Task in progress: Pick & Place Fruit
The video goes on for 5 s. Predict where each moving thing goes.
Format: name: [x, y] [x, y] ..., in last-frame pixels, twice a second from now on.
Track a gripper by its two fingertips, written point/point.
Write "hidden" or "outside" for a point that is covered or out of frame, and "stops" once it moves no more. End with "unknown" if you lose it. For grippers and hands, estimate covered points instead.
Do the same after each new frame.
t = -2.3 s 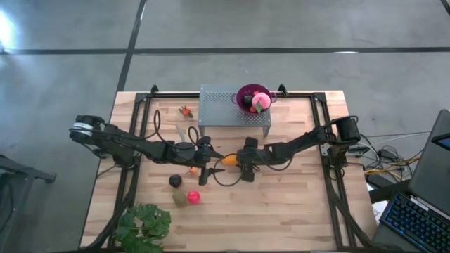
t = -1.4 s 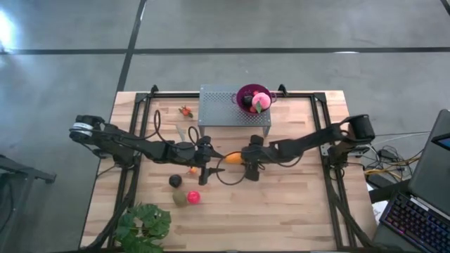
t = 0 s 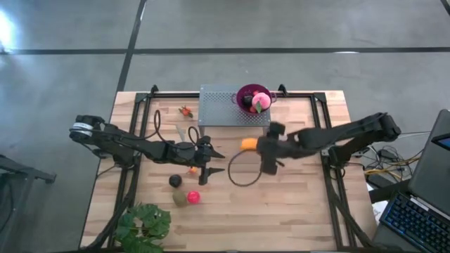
orange mango: [254, 145] [255, 116] [256, 88] [255, 83] [253, 84] [252, 84] [254, 101] [257, 138] [262, 148] [263, 152] [264, 154]
robot's left gripper: [225, 157]/[225, 169] [225, 157]/[225, 169] [227, 153]/[227, 165] [229, 151]/[229, 163] [228, 150]/[229, 162] [228, 150]/[229, 163] [228, 147]/[229, 159] [213, 131]/[218, 143] [197, 118]/[205, 127] [191, 118]/[199, 126] [192, 122]/[199, 131]
robot's right gripper: [258, 152]/[260, 142] [258, 106]/[263, 96] [260, 92]/[263, 83] [258, 89]/[261, 79] [258, 92]/[260, 82] [259, 91]/[260, 82] [261, 107]/[262, 97] [261, 144]/[262, 134] [264, 154]/[265, 145] [266, 159]/[267, 150] [266, 161]/[267, 150]

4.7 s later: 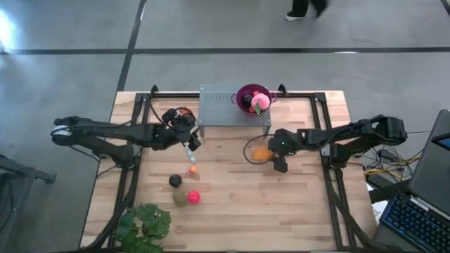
small yellow-orange fruit: [193, 169] [193, 169] [193, 169] [193, 169] hidden hidden hidden hidden hidden hidden [209, 168]
robot's left gripper: [191, 118]/[199, 126] [192, 123]/[199, 132] [194, 134]/[200, 143] [191, 162]/[194, 173] [191, 170]/[195, 181] [191, 167]/[196, 177] [188, 164]/[193, 173] [190, 163]/[195, 173] [192, 166]/[195, 172] [193, 168]/[196, 174] [209, 166]/[211, 171]
robot's right gripper: [267, 160]/[268, 151] [266, 162]/[267, 149] [265, 162]/[265, 148] [261, 161]/[261, 148] [258, 159]/[258, 146] [258, 158]/[258, 147] [258, 158]/[258, 147] [258, 159]/[257, 146] [258, 158]/[257, 146] [257, 158]/[256, 147] [254, 162]/[253, 150]

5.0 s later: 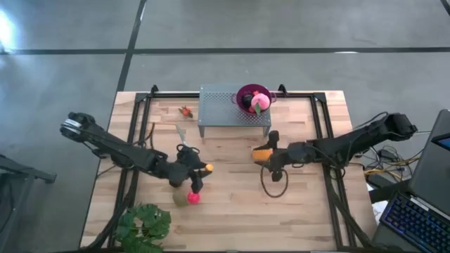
small yellow-orange fruit: [209, 168] [222, 162] [238, 163] [251, 163] [258, 164] [259, 163] [259, 163] [259, 163] [259, 160] [260, 153] [258, 126]
robot's left gripper: [209, 166]/[211, 171] [224, 159]/[225, 165] [239, 161]/[240, 167] [254, 160]/[255, 166] [261, 163]/[262, 168] [261, 162]/[261, 168] [261, 162]/[261, 168] [261, 162]/[261, 168] [260, 158]/[261, 169] [235, 132]/[241, 145] [227, 130]/[234, 142]
robot's right gripper: [254, 162]/[253, 150] [254, 168]/[255, 154] [254, 169]/[255, 154] [254, 170]/[255, 156] [254, 171]/[255, 155] [254, 168]/[255, 158] [254, 167]/[255, 159] [254, 167]/[255, 159] [254, 167]/[255, 159] [255, 156]/[257, 148] [253, 127]/[256, 120]

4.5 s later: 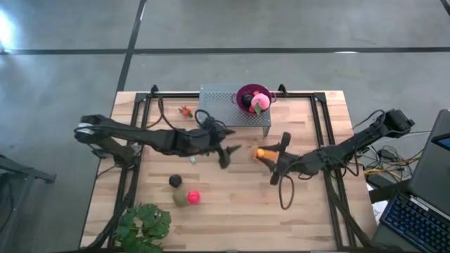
small yellow-orange fruit: [260, 153] [258, 126] [255, 99] hidden hidden hidden hidden hidden [248, 91] stops
robot's left gripper: [235, 132]/[241, 145] [227, 130]/[234, 142] [225, 132]/[232, 144] [224, 134]/[231, 146] [224, 134]/[231, 146] [224, 134]/[231, 146] [224, 134]/[231, 146] [224, 134]/[231, 146] [224, 134]/[231, 146] [222, 135]/[228, 147] [212, 119]/[218, 132]
robot's right gripper: [255, 156]/[257, 148] [253, 127]/[256, 120] [254, 101]/[256, 95] [247, 91]/[249, 85] [248, 89]/[251, 84] [248, 94]/[251, 88] [248, 95]/[251, 88] [247, 92]/[251, 82] [256, 88]/[260, 80] [274, 103]/[275, 101] [281, 125]/[281, 124]

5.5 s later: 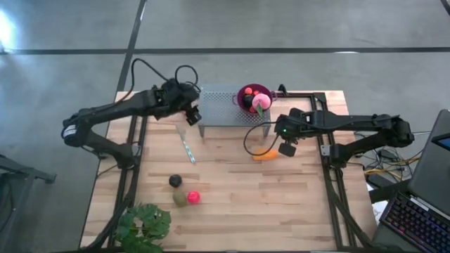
robot's left gripper: [188, 92]/[197, 103] [181, 97]/[187, 106] [178, 99]/[185, 106] [179, 101]/[187, 106] [183, 89]/[188, 98] [183, 106]/[187, 116] [183, 101]/[185, 111] [180, 101]/[183, 110] [182, 102]/[185, 109] [182, 105]/[183, 107] [181, 107]/[181, 107]

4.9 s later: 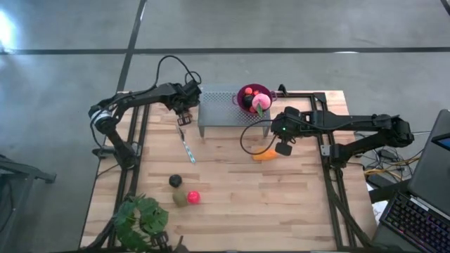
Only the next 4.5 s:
red fruit with leaves: [186, 112] hidden hidden [181, 108] [207, 132] [224, 148] [236, 151] [246, 152] [250, 149] [251, 148]
robot's left gripper: [181, 107]/[181, 107] [178, 105]/[178, 105] [169, 96]/[169, 96] [174, 105]/[174, 105] [197, 128]/[197, 128] [215, 144]/[215, 144] [231, 148]/[231, 148] [240, 149]/[240, 149] [242, 145]/[242, 145] [242, 144]/[242, 144]
robot's right gripper: [276, 132]/[276, 132] [276, 132]/[276, 132] [276, 132]/[276, 132] [271, 134]/[272, 133] [253, 148]/[253, 147] [250, 152]/[250, 148] [249, 154]/[248, 145] [250, 156]/[248, 144] [250, 154]/[248, 145] [249, 151]/[249, 148]

